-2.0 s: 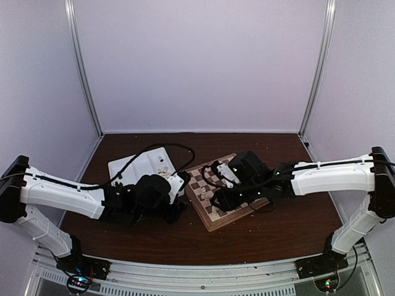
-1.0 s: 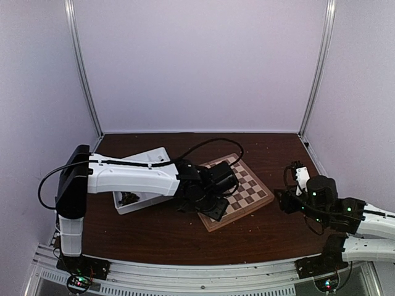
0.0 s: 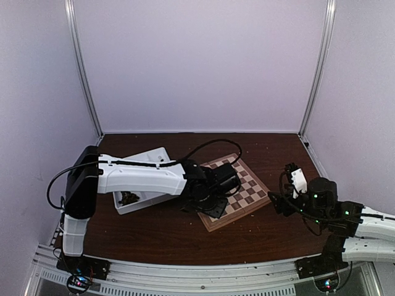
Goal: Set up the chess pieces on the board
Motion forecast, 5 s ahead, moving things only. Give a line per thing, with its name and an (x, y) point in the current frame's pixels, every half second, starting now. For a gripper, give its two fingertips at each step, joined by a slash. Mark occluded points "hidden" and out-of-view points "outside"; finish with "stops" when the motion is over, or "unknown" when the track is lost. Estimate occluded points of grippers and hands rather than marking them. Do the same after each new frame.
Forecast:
white chess pawn: hidden hidden hidden (185, 194) (183, 178) (192, 180) (196, 185) (198, 188) stops
robot's left gripper: (210, 208)/(216, 210) (211, 207)/(215, 209) (197, 201)/(200, 203) (176, 186)/(179, 188) (179, 173)/(183, 174) (189, 175)/(193, 176) (193, 181)/(197, 182) (195, 184)/(198, 185) (194, 185)/(199, 187) (195, 181)/(200, 183) (195, 182)/(200, 183)

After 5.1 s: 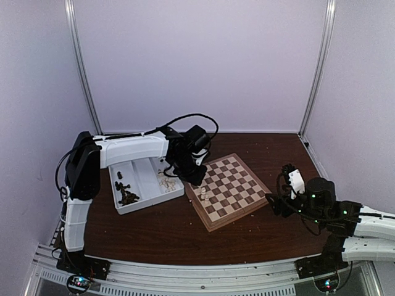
robot's left gripper: (194, 182)/(200, 184) (194, 182)/(200, 185) (196, 182)/(203, 184) (197, 184)/(203, 186) (198, 185)/(201, 186) (198, 185)/(201, 186) (197, 185)/(200, 187) (193, 185)/(201, 188) (191, 174)/(199, 178) (161, 154)/(167, 155) (157, 155)/(163, 154)

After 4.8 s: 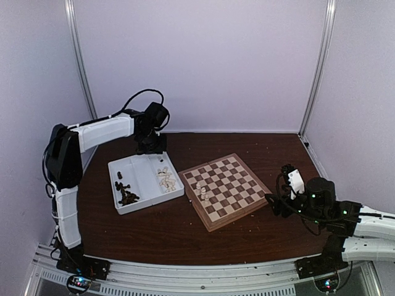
white chess pawn: (159, 158) (159, 158) (159, 158) (158, 163) (165, 173) (190, 181) hidden hidden hidden hidden hidden
robot's left gripper: (155, 152)/(160, 152) (156, 156)/(161, 155) (158, 159)/(164, 157) (159, 160)/(161, 159) (162, 169)/(164, 169) (184, 176)/(186, 176) (217, 195)/(218, 197) (227, 204)/(228, 206) (223, 210)/(224, 212) stops
robot's right gripper: (266, 195)/(282, 187) (266, 195)/(282, 187) (266, 195)/(282, 187) (266, 195)/(282, 187) (266, 196)/(281, 187) (255, 182)/(270, 175) (244, 182)/(258, 178) (236, 199)/(249, 199) (230, 208)/(242, 209) (223, 207)/(233, 208) (219, 208)/(224, 209)

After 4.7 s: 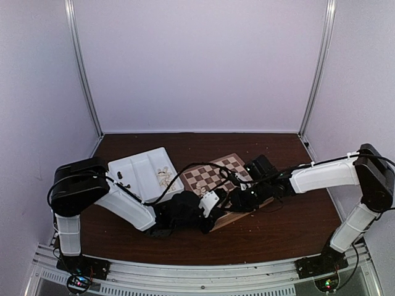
robot's left gripper: (221, 211)/(223, 213) (220, 210)/(223, 213) (219, 212)/(223, 216) (219, 212)/(221, 215) (213, 214)/(216, 216) (214, 214)/(216, 217) (217, 213)/(219, 216) (214, 213)/(220, 219) (185, 213)/(191, 220) (149, 173)/(174, 185) (140, 160)/(158, 162)
robot's right gripper: (222, 209)/(229, 210) (218, 208)/(223, 209) (219, 209)/(224, 211) (224, 202)/(230, 204) (231, 200)/(238, 200) (233, 201)/(239, 202) (234, 202)/(240, 202) (234, 202)/(241, 202) (241, 195)/(248, 194) (268, 188)/(277, 186) (276, 193)/(287, 190)

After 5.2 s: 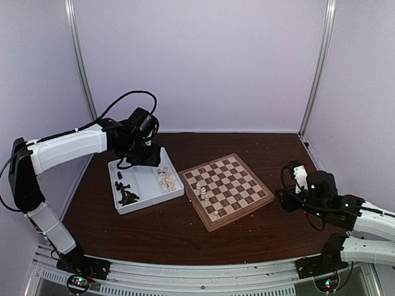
tall white chess piece: (168, 184) (168, 184) (168, 184) (168, 184) (168, 184) (168, 184) hidden hidden hidden hidden (179, 182)
white plastic tray: (146, 180) (146, 180) (146, 180) (146, 180) (145, 181) (145, 181) (145, 181) (144, 179) (142, 176) (140, 173) (140, 173)
robot's left gripper: (146, 160)/(159, 161) (158, 167)/(165, 169) (158, 167)/(164, 169) (162, 169)/(167, 170) (164, 171)/(167, 172) (163, 178)/(166, 178) (172, 181)/(175, 182) (179, 181)/(182, 182) (175, 199)/(178, 200) (145, 194)/(148, 194) (169, 188)/(172, 190)

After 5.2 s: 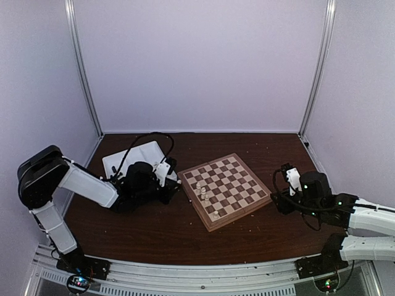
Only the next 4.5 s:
tall white chess piece: (179, 182) (188, 180) (191, 180) (191, 184) (190, 188) (188, 206) (188, 228) (194, 239) (200, 251) (207, 262)
robot's left gripper: (178, 184)/(180, 186) (189, 175)/(191, 177) (190, 179)/(192, 181) (188, 184)/(191, 186) (186, 185)/(191, 188) (181, 187)/(186, 191) (168, 205)/(174, 211) (174, 229)/(180, 253) (191, 237)/(194, 259) (191, 241)/(193, 264)
robot's right gripper: (271, 195)/(283, 190) (271, 196)/(282, 191) (271, 196)/(282, 191) (271, 196)/(282, 191) (271, 196)/(282, 191) (271, 196)/(282, 191) (270, 196)/(282, 191) (270, 197)/(281, 192) (270, 197)/(281, 192) (256, 211)/(266, 203)

